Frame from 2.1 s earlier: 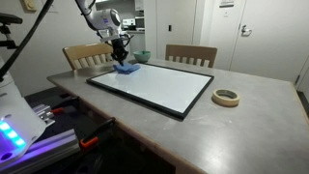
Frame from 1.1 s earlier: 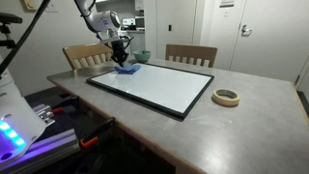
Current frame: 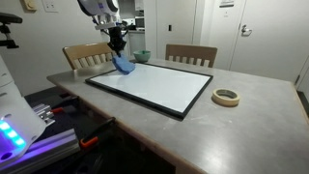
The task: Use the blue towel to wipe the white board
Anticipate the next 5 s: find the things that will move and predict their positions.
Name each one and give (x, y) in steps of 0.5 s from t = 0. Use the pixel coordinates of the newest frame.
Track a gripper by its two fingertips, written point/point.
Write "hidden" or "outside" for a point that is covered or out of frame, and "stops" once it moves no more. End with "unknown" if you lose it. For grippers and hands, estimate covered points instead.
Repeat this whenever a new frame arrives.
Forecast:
blue towel: (124, 65) (113, 60) (103, 59) (97, 60) (99, 67) (99, 72) (101, 73) (100, 73) (103, 75) (105, 76) (110, 79)
gripper: (120, 57)/(119, 57) (112, 49)/(112, 49) (101, 49)/(101, 49) (96, 51)/(95, 50) (100, 60)/(100, 60) (105, 70)/(105, 69) (109, 73)/(108, 73) (107, 71)/(107, 71) (114, 74)/(114, 74) (118, 75)/(117, 75) (123, 77)/(123, 76)

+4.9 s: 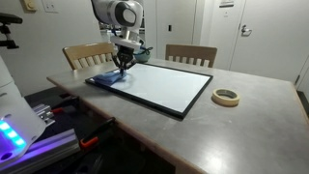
blue towel: (109, 78) (113, 81) (120, 84) (127, 87) (135, 90) (141, 92) (150, 93) (160, 94) (167, 96) (168, 95) (169, 95)
gripper: (122, 76)/(122, 76) (126, 79)/(126, 79) (136, 83)/(135, 83) (143, 85)/(143, 85) (152, 89)/(151, 89) (159, 91)/(158, 91) (167, 91)/(166, 91) (177, 92)/(176, 92) (184, 97)/(184, 97) (190, 96)/(188, 96) (189, 76)/(176, 78)

